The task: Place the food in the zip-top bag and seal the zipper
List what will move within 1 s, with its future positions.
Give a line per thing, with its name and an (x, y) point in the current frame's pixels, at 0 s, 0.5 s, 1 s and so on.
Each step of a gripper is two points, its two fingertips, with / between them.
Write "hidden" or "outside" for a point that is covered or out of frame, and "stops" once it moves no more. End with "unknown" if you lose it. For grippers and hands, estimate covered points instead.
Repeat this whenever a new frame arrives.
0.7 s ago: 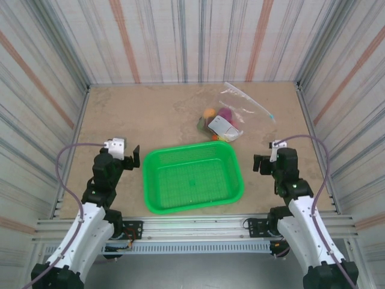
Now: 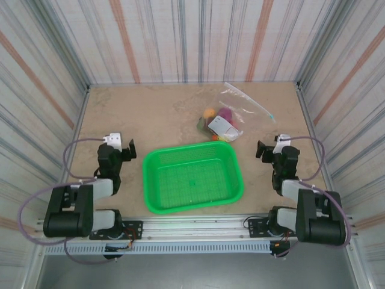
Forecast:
robot's left gripper: (112, 142)/(132, 141) (115, 134)/(135, 133) (117, 135)/(137, 135)
robot's right gripper: (259, 141)/(279, 143) (256, 133)/(275, 135) (257, 133)/(276, 135)

